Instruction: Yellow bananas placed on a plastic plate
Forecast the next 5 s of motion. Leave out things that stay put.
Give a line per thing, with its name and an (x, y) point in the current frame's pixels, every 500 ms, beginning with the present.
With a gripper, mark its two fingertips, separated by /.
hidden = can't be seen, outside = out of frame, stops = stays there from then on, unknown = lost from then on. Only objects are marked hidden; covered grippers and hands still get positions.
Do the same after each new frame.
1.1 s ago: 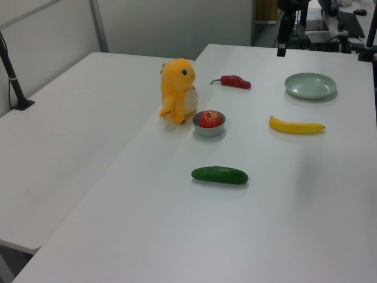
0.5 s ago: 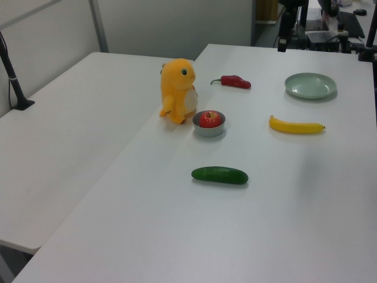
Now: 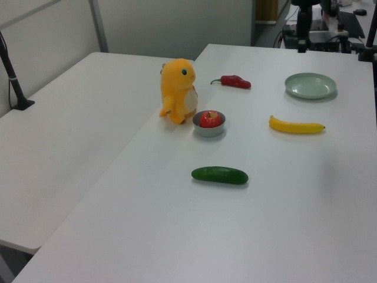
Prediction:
yellow banana: (296, 126) (296, 126) (296, 126) (296, 126) (296, 126) (296, 126) (294, 125) (291, 107) (296, 76) (312, 59) (310, 71)
black robot gripper: (302, 52)/(303, 43) (328, 85)/(325, 73) (319, 113)/(317, 98) (305, 124)/(304, 108) (297, 132)/(296, 118) (293, 135)/(293, 124) (291, 132)/(292, 123) (288, 114)/(289, 105) (292, 82)/(293, 74) (309, 66)/(309, 58) (309, 77)/(309, 69)

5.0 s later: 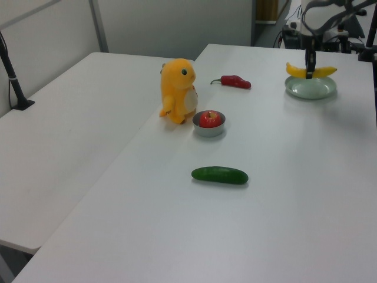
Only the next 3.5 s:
yellow banana: (310, 72) (309, 82) (309, 87) stops
black robot gripper: (309, 78)/(309, 70) (308, 85)/(308, 75) (306, 83)/(305, 72) (295, 54)/(300, 45) (284, 22)/(294, 16) (283, 22)/(293, 17) (284, 39)/(291, 32) (278, 46)/(283, 38)

